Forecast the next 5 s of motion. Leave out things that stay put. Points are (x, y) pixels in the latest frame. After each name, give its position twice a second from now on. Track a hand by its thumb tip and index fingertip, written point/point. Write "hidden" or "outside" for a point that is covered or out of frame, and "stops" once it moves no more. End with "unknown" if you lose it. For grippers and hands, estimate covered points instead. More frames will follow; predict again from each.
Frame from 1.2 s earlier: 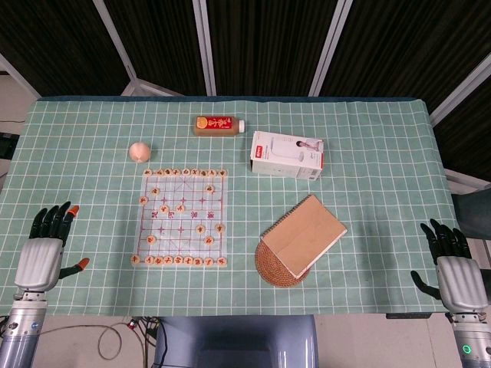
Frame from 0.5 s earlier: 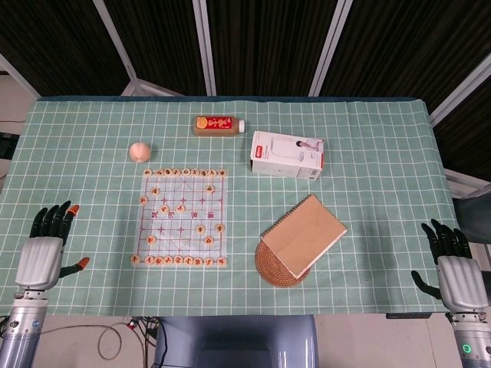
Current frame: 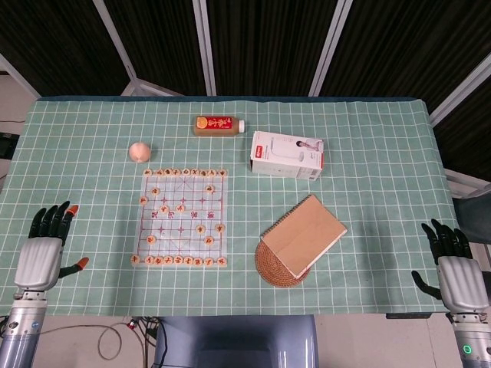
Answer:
left robot hand: (87, 259)/(77, 206) (91, 238)/(86, 187) (106, 215)/(106, 189) (117, 207)/(117, 187) (126, 205)/(126, 188) (134, 204)/(135, 190) (140, 205)/(140, 191) (142, 206)/(143, 192) stops

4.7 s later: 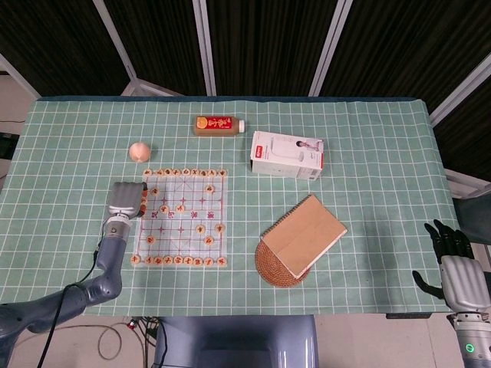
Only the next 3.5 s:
round wooden chess piece: (143, 200) (142, 195) (140, 192) (141, 189) stops
left robot hand: (143, 206)/(144, 195) (143, 202)/(143, 190) (141, 198)/(142, 187) (142, 195)/(143, 185) (143, 195)/(144, 184) (143, 195)/(144, 183) (143, 195)/(144, 180) (140, 193)/(140, 165)

